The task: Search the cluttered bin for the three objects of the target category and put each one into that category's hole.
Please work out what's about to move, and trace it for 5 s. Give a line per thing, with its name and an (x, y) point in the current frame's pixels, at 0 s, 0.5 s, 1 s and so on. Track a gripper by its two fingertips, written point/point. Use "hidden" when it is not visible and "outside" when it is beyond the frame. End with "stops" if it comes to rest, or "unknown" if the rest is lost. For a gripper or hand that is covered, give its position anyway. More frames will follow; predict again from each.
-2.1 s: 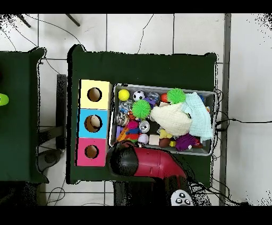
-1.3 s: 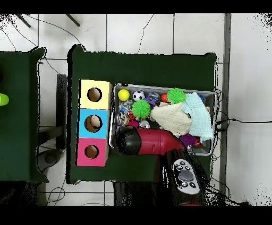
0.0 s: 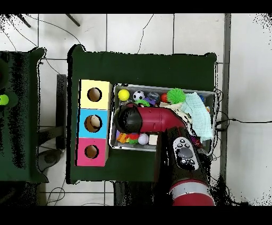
gripper: (129, 106)/(137, 105) (120, 102)/(128, 101) (118, 100)/(126, 99) (119, 96)/(127, 95) (118, 95)/(126, 93) (124, 97)/(132, 95) (131, 101)/(139, 99) (133, 106)/(141, 105) (133, 103)/(141, 102) (132, 102)/(139, 100) (131, 101)/(138, 100)

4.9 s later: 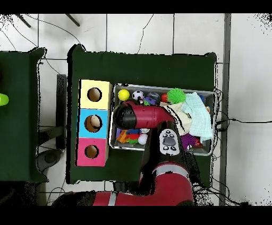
gripper: (131, 101)/(138, 99) (130, 101)/(138, 100) (129, 101)/(136, 99) (127, 102)/(134, 101) (123, 104)/(131, 102) (123, 103)/(130, 102) (123, 103)/(131, 101) (124, 100)/(131, 99) (126, 99)/(127, 99) (127, 100)/(127, 100) (123, 106)/(123, 106)

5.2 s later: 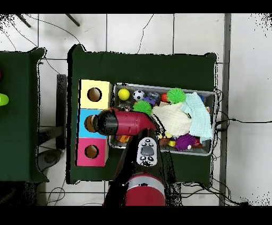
gripper: (121, 110)/(121, 110) (121, 111)/(121, 111) (122, 112)/(122, 112) (125, 108)/(127, 108) (123, 109)/(131, 108) (121, 106)/(129, 106) (120, 101)/(127, 101) (120, 97)/(128, 98) (120, 104)/(128, 104) (120, 110)/(127, 111) (124, 111)/(131, 112)

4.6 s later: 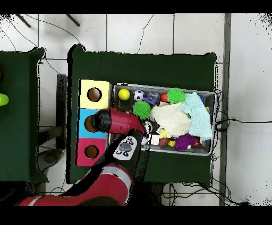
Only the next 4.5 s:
shiny silver ball: hidden hidden hidden hidden hidden hidden hidden (121, 131) (115, 140) (114, 146)
gripper: (121, 111)/(128, 111) (126, 111)/(131, 112) (131, 112)/(131, 112) (133, 112)/(134, 112) (127, 110)/(134, 113) (125, 110)/(132, 112) (120, 110)/(127, 113) (120, 116)/(127, 118) (117, 126)/(125, 128) (115, 131)/(123, 132)

